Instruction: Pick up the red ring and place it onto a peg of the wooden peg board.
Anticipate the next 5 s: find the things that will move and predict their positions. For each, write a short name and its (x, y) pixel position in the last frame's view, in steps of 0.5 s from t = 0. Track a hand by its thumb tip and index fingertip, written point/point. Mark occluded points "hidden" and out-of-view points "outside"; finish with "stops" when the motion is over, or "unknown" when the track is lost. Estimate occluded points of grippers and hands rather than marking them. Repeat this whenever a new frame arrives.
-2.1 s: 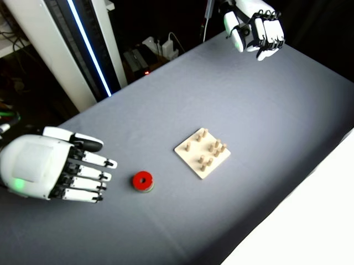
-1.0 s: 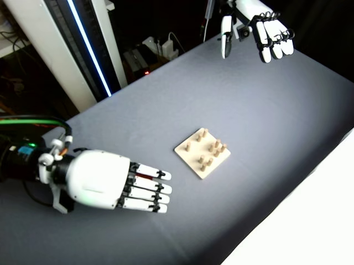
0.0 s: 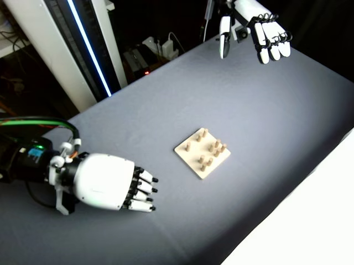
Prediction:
left robot hand: (133, 178)/(149, 180) (148, 156)/(165, 158) (171, 137)/(188, 136) (180, 135)/(197, 133) (181, 137)/(198, 136) (182, 138)/(198, 136) (181, 137)/(197, 136) (180, 137)/(196, 135) (178, 137)/(194, 136) (173, 140)/(190, 139) (180, 136)/(197, 134)
right robot hand: (222, 58)/(265, 62) (221, 57)/(264, 63) (223, 59)/(264, 64) (224, 60)/(263, 65) (223, 61)/(262, 66) (223, 61)/(261, 66) stops

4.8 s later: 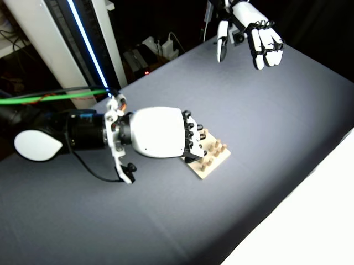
left robot hand: (179, 135)/(195, 134) (183, 136)/(199, 134) (184, 135)/(199, 133) (189, 134)/(204, 132) (190, 134)/(205, 131) (185, 136)/(200, 134) stops

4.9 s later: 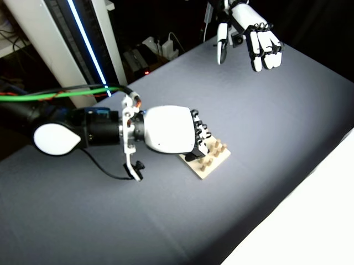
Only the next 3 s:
wooden peg board: (202, 153) (202, 153) (202, 153) (202, 153) (202, 153) (207, 148) (209, 145)
left robot hand: (185, 138)/(200, 135) (186, 136)/(201, 133) (185, 132)/(199, 130) (186, 137)/(201, 134) (188, 140)/(203, 138) (191, 134)/(216, 121) (172, 127)/(212, 112)

